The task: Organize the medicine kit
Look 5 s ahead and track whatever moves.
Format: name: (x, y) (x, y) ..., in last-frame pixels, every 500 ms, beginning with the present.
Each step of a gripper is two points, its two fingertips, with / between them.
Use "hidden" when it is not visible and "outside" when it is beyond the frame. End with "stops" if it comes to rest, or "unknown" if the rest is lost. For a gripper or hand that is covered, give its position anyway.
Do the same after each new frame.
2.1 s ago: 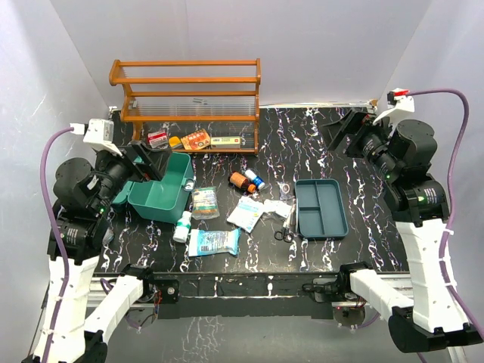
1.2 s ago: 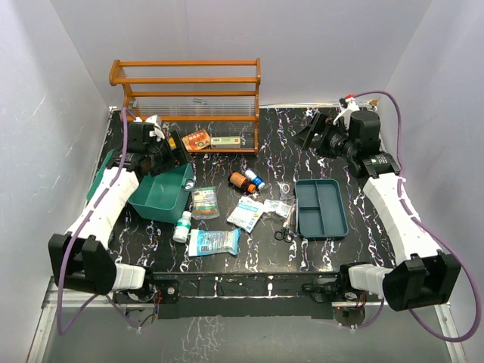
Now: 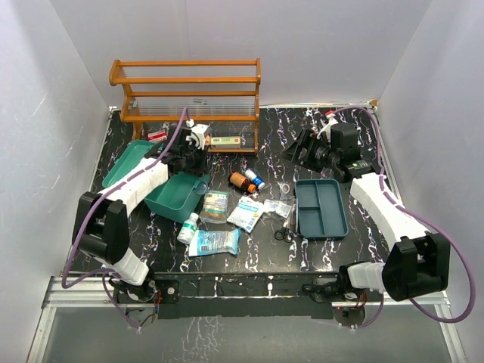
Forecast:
green medicine box with lid: (159, 180) (169, 175) stops
brown bottle with orange cap: (241, 181) (241, 181) (241, 181) (241, 181) (240, 178) (243, 184) (242, 198) (242, 205) (241, 206) (236, 197) (217, 174)
small white bottle with blue label: (255, 179) (255, 179) (255, 179) (252, 176) (249, 170) stops
robot's left gripper: (205, 171)/(209, 172) (213, 177)/(215, 179) (204, 169)/(218, 180) (205, 159)/(222, 168) (208, 158)/(224, 168) (212, 166)/(225, 185) (225, 181)/(229, 209) (237, 193)/(235, 219) (237, 199)/(236, 214) (237, 201)/(237, 213) (214, 171)/(224, 178)
robot's right gripper: (280, 156)/(296, 161) (269, 170)/(285, 174) (255, 185)/(268, 184) (247, 191)/(258, 189) (243, 187)/(249, 185) (248, 193)/(254, 192) (244, 206)/(250, 207) (240, 209)/(245, 211) (239, 211)/(244, 214) (240, 201)/(252, 207) (254, 177)/(267, 183)

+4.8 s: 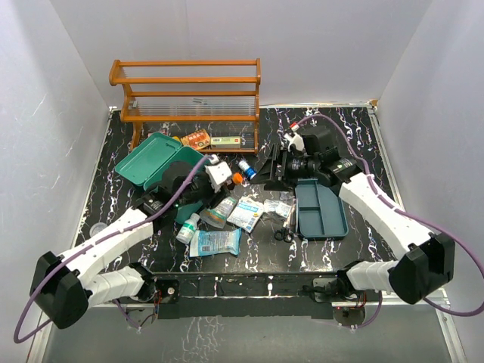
brown bottle with orange cap: (228, 184) (199, 159) (192, 170) (187, 180) (196, 175) (200, 173) stops
robot's left gripper: (225, 181)/(231, 192) (201, 166)/(212, 165) (179, 176)/(187, 168) (187, 185)/(194, 176) (195, 180)/(202, 171) (203, 183)/(211, 173) (204, 186)/(213, 174) (197, 178)/(211, 165) (192, 168)/(201, 160) (194, 176)/(201, 169) (197, 178)/(204, 171)
robot's right gripper: (251, 181)/(264, 187) (259, 176)/(272, 182) (267, 182)/(281, 187) (272, 179)/(288, 185) (274, 179)/(291, 183) (273, 178)/(290, 183) stops

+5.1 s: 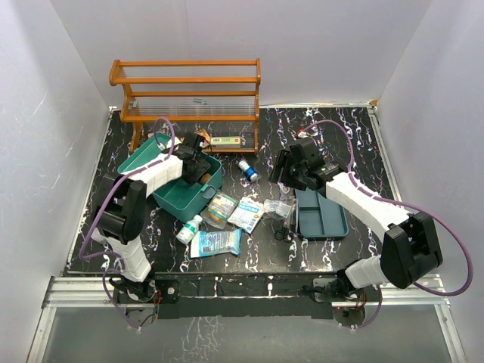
robot's left gripper: (195, 180)/(204, 171) (185, 160)/(201, 152) (153, 154)/(185, 158) (179, 195)/(197, 215) (189, 192)/(202, 207) (200, 203)/(215, 214) (185, 222)/(203, 230) (181, 222)/(201, 228) (186, 223)/(200, 227) (189, 228)/(202, 232) (188, 229)/(201, 234)

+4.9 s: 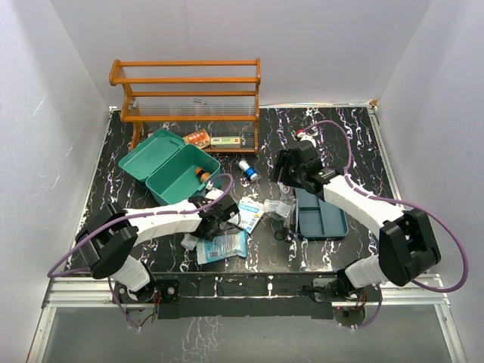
white bottle with green label: (194, 236) (202, 228) hidden (185, 164) (187, 172) (191, 176) (195, 180) (197, 183) stops
robot's left gripper: (188, 229)/(201, 234) (194, 224)/(206, 229) (214, 174)/(227, 177) (184, 154)/(197, 148) (178, 171)/(186, 161) (181, 179)/(188, 169) (191, 185)/(196, 174) (193, 189)/(200, 175) (188, 184)/(200, 168) (185, 179)/(192, 170) (191, 185)/(197, 176)
robot's right gripper: (271, 176)/(287, 179) (271, 174)/(288, 178) (273, 173)/(289, 177) (273, 170)/(289, 174) (274, 171)/(291, 174) (275, 167)/(293, 169) stops

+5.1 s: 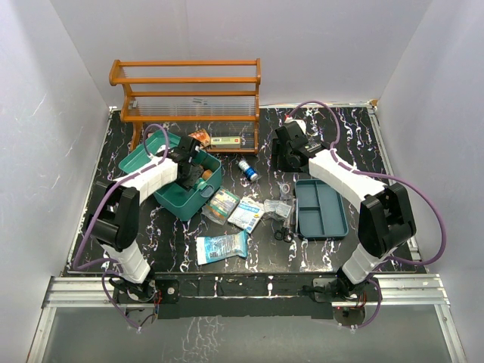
long blue and white packet: (222, 247) (222, 247) (222, 247) (222, 247) (222, 247) (219, 247) (223, 205) (228, 141) (231, 118) (226, 116) (223, 124)
robot's left gripper: (191, 185)/(197, 177) (191, 185)/(202, 172) (185, 171)/(201, 160) (180, 170)/(201, 162) (177, 182)/(200, 171) (182, 189)/(204, 179) (195, 182)/(213, 175) (199, 135)/(214, 129) (206, 116)/(215, 114) (213, 119)/(214, 123) (212, 123)/(213, 124)
robot's right gripper: (276, 167)/(294, 168) (275, 167)/(293, 168) (259, 187)/(278, 187) (237, 236)/(253, 233) (233, 241)/(245, 242) (238, 239)/(239, 239) (237, 198)/(238, 198) (244, 138)/(246, 138) (258, 117)/(260, 117) (254, 117)/(256, 117) (251, 128)/(255, 127)

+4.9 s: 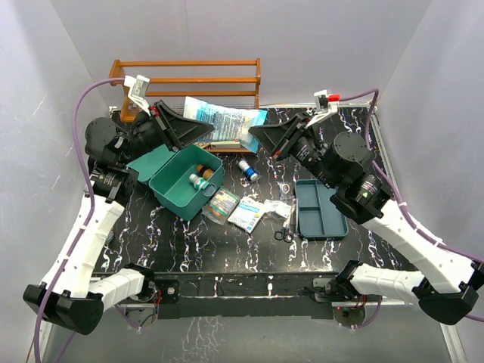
long blue and white packet: (225, 123) (211, 132) (189, 156) (179, 176) (180, 183) (178, 190) (178, 190) (178, 190) (177, 191) stops
robot's left gripper: (212, 123)/(213, 123) (202, 130)/(204, 131) (178, 159)/(182, 160) (175, 171)/(178, 171) (182, 182)/(185, 182) (178, 186)/(188, 187) (165, 180)/(182, 182) (163, 176)/(174, 177) (167, 181)/(180, 181) (171, 189)/(184, 190) (173, 193)/(185, 193)
robot's right gripper: (251, 126)/(253, 126) (261, 136)/(271, 138) (258, 172)/(268, 173) (265, 190)/(274, 189) (267, 186)/(274, 185) (263, 181)/(271, 180) stops

